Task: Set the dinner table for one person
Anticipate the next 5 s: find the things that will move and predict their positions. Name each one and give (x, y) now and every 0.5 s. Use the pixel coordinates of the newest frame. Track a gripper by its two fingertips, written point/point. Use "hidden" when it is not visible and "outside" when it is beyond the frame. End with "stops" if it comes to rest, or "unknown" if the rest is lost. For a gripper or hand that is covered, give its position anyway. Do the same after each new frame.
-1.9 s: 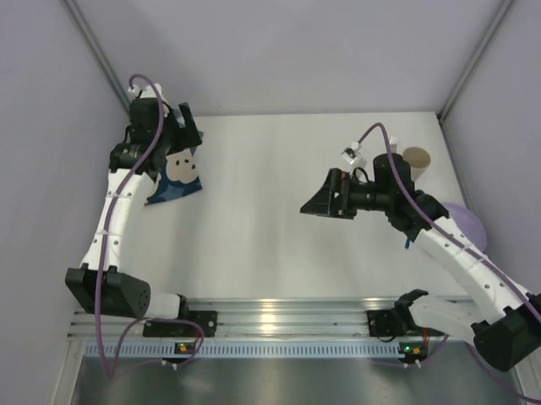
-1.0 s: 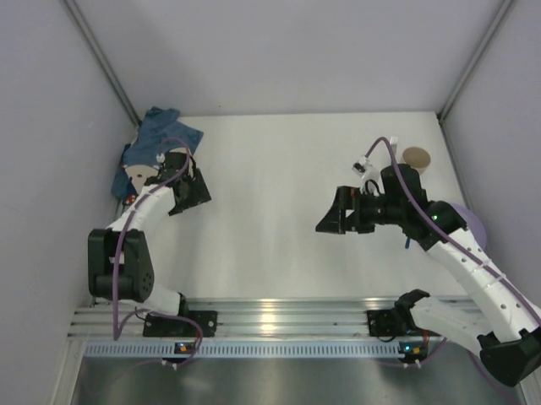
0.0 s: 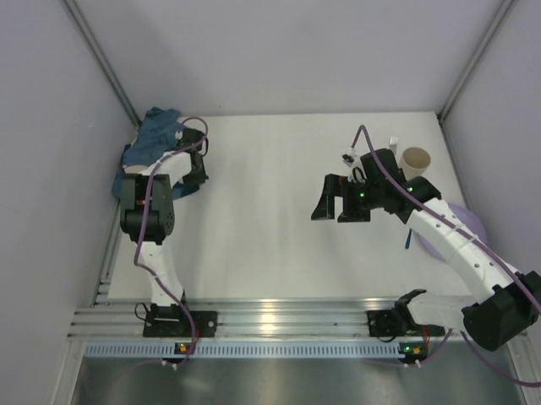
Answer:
blue cartoon placemat: (157, 158) (157, 158) (210, 184) (239, 193) (245, 195) (245, 195) (245, 195) (245, 195) (255, 191) (268, 186) (272, 185)
robot's left gripper: (194, 186)/(197, 185) (202, 187)/(202, 187) (293, 201)/(297, 202) (258, 178)/(287, 173) (195, 203)/(222, 193) (192, 213)/(219, 203) (189, 219)/(216, 209) (187, 220)/(214, 210) (172, 227)/(199, 215) (181, 236)/(205, 223) (182, 236)/(207, 223)
robot's right gripper: (313, 216)/(338, 218) (314, 215)/(339, 217) (319, 223)/(344, 224) (319, 226)/(344, 225) (279, 163)/(301, 166) (294, 159)/(317, 165) (286, 163)/(303, 168) (288, 173)/(290, 173) (309, 171)/(310, 171) (331, 153)/(357, 159) (334, 206)/(362, 210)

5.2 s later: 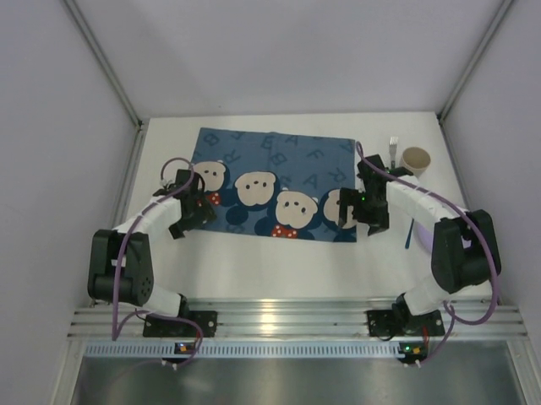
blue cartoon placemat: (272, 185) (272, 185) (269, 184) (268, 181) (272, 188) (276, 206) (278, 211) stops
beige cup: (413, 165) (413, 165) (413, 165) (413, 165) (413, 165) (413, 165) (413, 165) (411, 167) (411, 167) (400, 164) (367, 154)
robot's left gripper: (184, 234)/(209, 222) (178, 229)/(202, 215) (171, 236)/(192, 222) (183, 215)/(184, 215) (189, 231)/(189, 231) (200, 248)/(200, 248) (186, 265)/(207, 242) (191, 237)/(213, 218) (198, 228)/(220, 211) (199, 222)/(221, 206) (200, 222)/(222, 206)
robot's right gripper: (340, 228)/(368, 233) (334, 232)/(357, 238) (343, 231)/(343, 231) (345, 235)/(345, 235) (353, 238)/(353, 238) (367, 251)/(367, 251) (357, 241)/(388, 247) (368, 163)/(399, 168) (392, 151)/(420, 156) (409, 154)/(409, 154) (361, 145)/(361, 145)

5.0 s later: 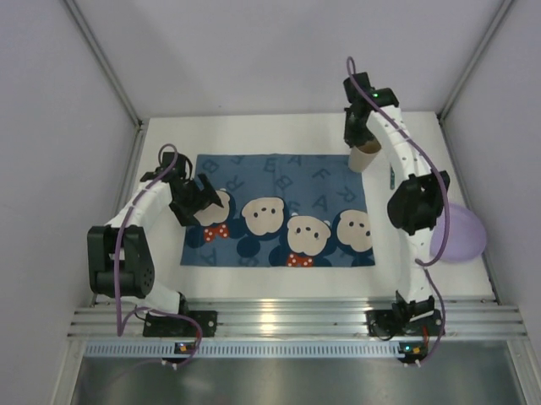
beige cup: (364, 154) (343, 162) stops
green-handled fork: (393, 163) (393, 163) (393, 163) (393, 163) (393, 163) (393, 163) (394, 161) (387, 147) (361, 122) (326, 129) (311, 129)
robot's left gripper: (200, 222)/(222, 206) (197, 219)/(220, 204) (197, 219)/(220, 204) (197, 218)/(220, 203) (195, 214)/(217, 199) (194, 209)/(217, 194) (195, 205)/(218, 190) (211, 152)/(234, 139) (280, 135)/(305, 137) (291, 154)/(311, 158) (301, 160)/(313, 162)
robot's right gripper: (354, 146)/(355, 146) (325, 163)/(334, 163) (316, 148)/(339, 149) (401, 117)/(425, 131) (383, 153)/(403, 161) (385, 168)/(396, 172) (391, 168)/(392, 168) (393, 158)/(394, 158) (360, 125)/(360, 125) (324, 134)/(325, 134) (308, 140)/(309, 140)

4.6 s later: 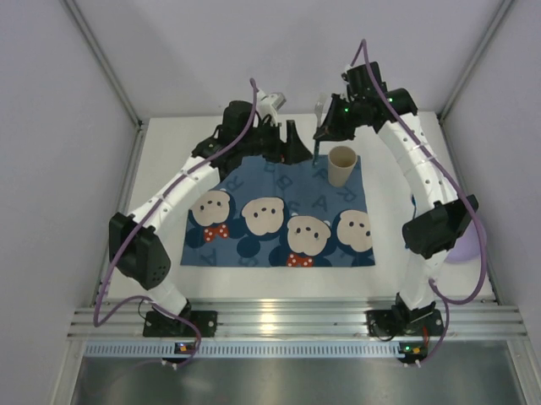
green-handled fork: (318, 131) (308, 130) (290, 141) (252, 178) (226, 207) (219, 210) stops
purple plate: (451, 232) (451, 232) (451, 232) (451, 232) (451, 232) (451, 232) (451, 232) (451, 232) (451, 232) (451, 232) (454, 220)
robot's left gripper: (294, 153)/(312, 156) (304, 164)/(311, 165) (303, 165)/(304, 165) (239, 212)/(240, 211) (226, 222)/(227, 221) (222, 225)/(223, 224) (204, 234)/(217, 223) (198, 214)/(212, 204) (204, 217)/(217, 209) stops
robot's right gripper: (317, 138)/(317, 138) (307, 139)/(308, 140) (301, 137)/(304, 138) (308, 120)/(320, 128) (317, 132)/(328, 138) (327, 135)/(337, 141) (335, 137)/(346, 143) (387, 194)/(413, 211) (409, 204)/(434, 215) (417, 219)/(424, 222) (425, 219)/(426, 219)

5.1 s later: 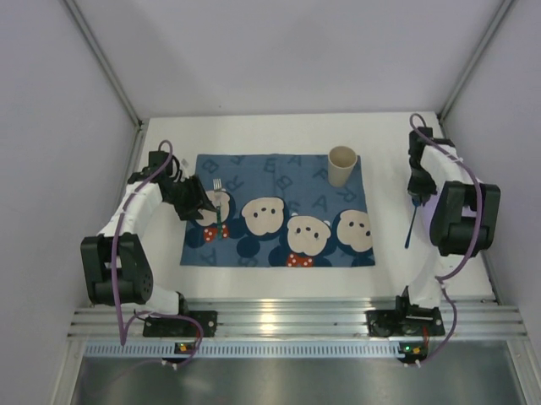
purple plate: (455, 216) (331, 157) (267, 179) (271, 201) (268, 209) stops
blue metallic spoon: (413, 218) (413, 218) (413, 218) (413, 218) (413, 218) (413, 218) (413, 218) (413, 218) (413, 216) (396, 204) (344, 172)
robot's left gripper: (203, 217)/(215, 210) (193, 210)/(212, 200) (162, 211)/(184, 199) (160, 225)/(181, 212) (163, 226)/(184, 214) (170, 223)/(190, 211) (177, 224)/(197, 212) (177, 225)/(196, 213) (172, 223)/(192, 212) (173, 223)/(192, 212) (178, 222)/(197, 211)
robot's right gripper: (424, 203)/(424, 203) (325, 128)/(326, 128) (251, 198)/(252, 198) (256, 219)/(256, 219) (245, 229)/(257, 217) (377, 178)/(404, 180) (413, 211)/(426, 214) (413, 221)/(421, 223) (416, 211)/(416, 211) (412, 202)/(412, 202) (349, 153)/(350, 154)

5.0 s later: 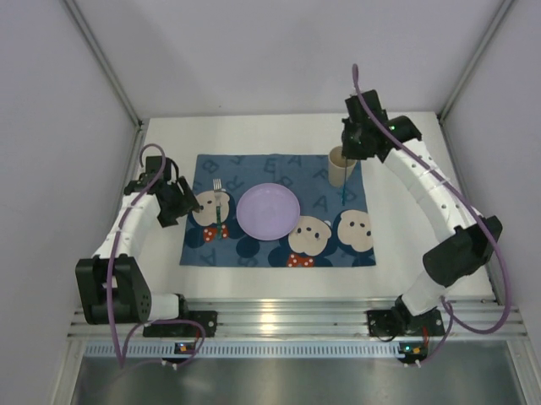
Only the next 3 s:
blue metallic spoon: (346, 170) (313, 203) (316, 217) stops
robot's left gripper: (178, 222)/(197, 211) (180, 222)/(199, 212) (180, 222)/(200, 211) (180, 213)/(199, 202) (167, 207)/(188, 197) (169, 214)/(189, 207) (167, 212)/(188, 207)
robot's right gripper: (349, 154)/(349, 154) (312, 192)/(312, 192) (315, 204)/(317, 204) (289, 184)/(318, 179) (347, 211)/(379, 212) (353, 213)/(386, 216) (354, 216)/(387, 217)

